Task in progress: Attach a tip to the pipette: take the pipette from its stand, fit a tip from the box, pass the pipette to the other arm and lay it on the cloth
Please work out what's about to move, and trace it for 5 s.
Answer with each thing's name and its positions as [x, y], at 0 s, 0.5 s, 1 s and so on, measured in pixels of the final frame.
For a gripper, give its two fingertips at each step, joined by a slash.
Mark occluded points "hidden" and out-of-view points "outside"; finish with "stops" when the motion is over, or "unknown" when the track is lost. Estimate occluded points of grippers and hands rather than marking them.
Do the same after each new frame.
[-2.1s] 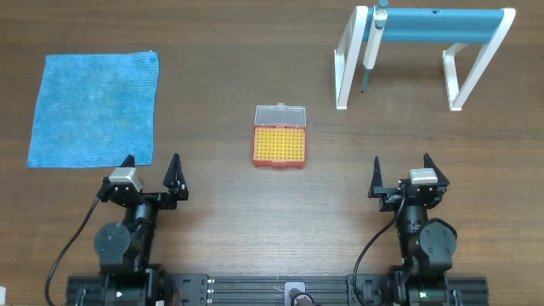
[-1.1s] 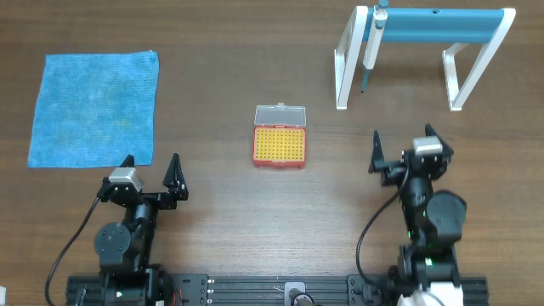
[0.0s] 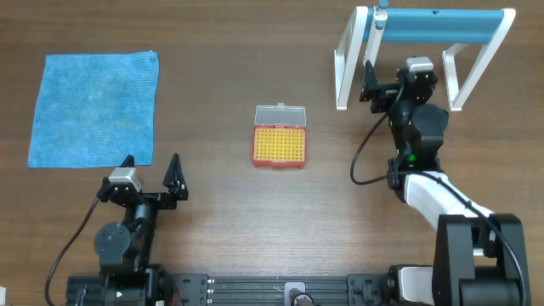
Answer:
white and blue pipette: [374, 41] [374, 41] [375, 41] [379, 40] [386, 39] [388, 38] [392, 38] [360, 63] [320, 89] [291, 104] [280, 100]
robot's right gripper: [370, 61]/[411, 57] [368, 50]/[408, 47] [366, 46]/[406, 44] [378, 44]/[387, 43] [377, 44]/[382, 44] [378, 43]/[383, 42] [381, 43]/[386, 42] [349, 48]/[354, 46] [284, 112]/[288, 108] [272, 118]/[275, 114] [266, 109]/[270, 105]

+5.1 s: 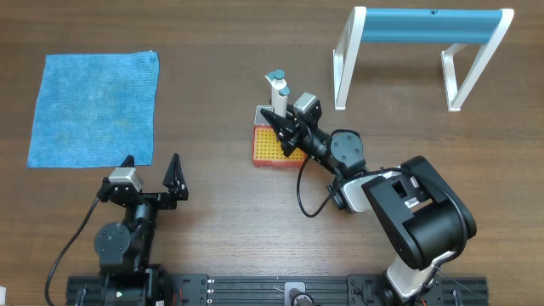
white and blue pipette: [279, 99] [278, 98] [278, 98] [278, 98] [277, 103] [276, 108] [275, 113] [274, 105] [268, 94] [274, 128] [278, 138]
yellow pipette tip: [278, 143] [278, 143] [278, 143] [278, 143] hidden hidden hidden hidden [283, 144] [311, 198] [318, 216]
robot's right gripper: [266, 108]/[269, 104] [264, 105]/[267, 101] [264, 106]/[268, 103] [265, 108]/[268, 105] [265, 109]/[268, 105] [263, 117]/[266, 113] [264, 120]/[267, 116] [263, 118]/[266, 114] [254, 102]/[257, 96] [268, 148]/[271, 144] [273, 161]/[277, 158]

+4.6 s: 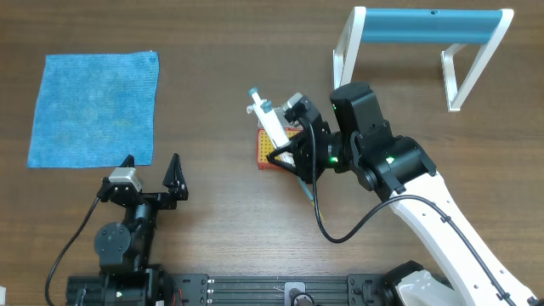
white and blue pipette: [277, 137] [278, 138] [276, 128] [274, 118] [272, 108] [270, 108] [269, 107] [263, 104] [222, 104] [134, 132] [44, 87]
yellow pipette tip: [318, 212] [318, 218] [311, 209] [303, 201] [296, 193] [295, 194] [294, 193] [289, 187] [262, 174] [183, 189] [73, 166]
robot's left gripper: [132, 152]/[174, 151] [132, 152]/[174, 151] [183, 162]/[197, 162] [194, 153]/[192, 153] [247, 94]/[248, 94] [282, 92]/[279, 111] [282, 98]/[281, 105] [282, 93]/[282, 97] [220, 69]/[221, 68] [139, 135]/[143, 129] [30, 71]/[38, 68]
robot's right gripper: [271, 156]/[274, 153] [273, 161]/[277, 158] [273, 160]/[277, 158] [268, 148]/[271, 146] [260, 129]/[264, 127] [258, 131]/[261, 129] [256, 134]/[259, 131] [247, 144]/[266, 125] [292, 124]/[313, 115] [309, 122]/[330, 117] [308, 121]/[329, 119]

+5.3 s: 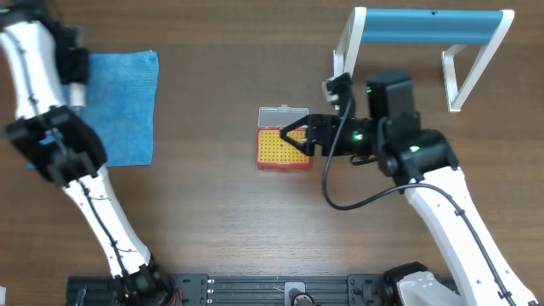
white and blue pipette: [76, 88] [88, 94] [89, 96] [91, 98] [94, 102] [94, 102] [88, 101] stops
robot's left gripper: [74, 75]/[82, 74] [87, 80]/[95, 80] [89, 81]/[96, 81] [91, 84]/[98, 83] [93, 86]/[100, 86] [81, 92]/[117, 90] [63, 70]/[105, 69] [19, 45]/[84, 41] [45, 188]/[114, 181] [55, 243]/[126, 238] [56, 238]/[127, 234]
robot's right gripper: [282, 133]/[306, 134] [272, 132]/[298, 133] [273, 131]/[299, 133] [273, 131]/[300, 132] [273, 131]/[300, 132] [273, 131]/[300, 132] [291, 118]/[324, 115] [367, 101]/[416, 96] [403, 180]/[452, 177] [403, 204]/[450, 200] [401, 209]/[448, 205]

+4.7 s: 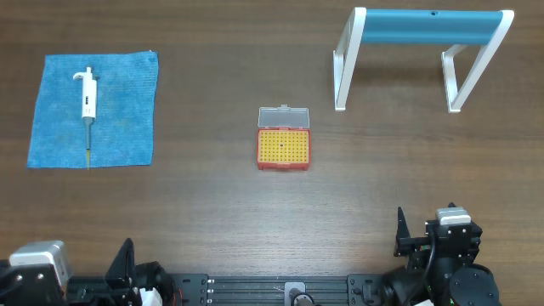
robot's left gripper: [55, 243]/[126, 238] [69, 180]/[135, 183] [127, 139]/[176, 149] [130, 152]/[173, 151] stops
robot's right gripper: [402, 209]/[448, 205] [401, 209]/[447, 204] [401, 209]/[447, 204] [401, 209]/[447, 204] [401, 209]/[447, 204] [401, 209]/[447, 204] [405, 151]/[448, 155] [378, 158]/[418, 156] stops

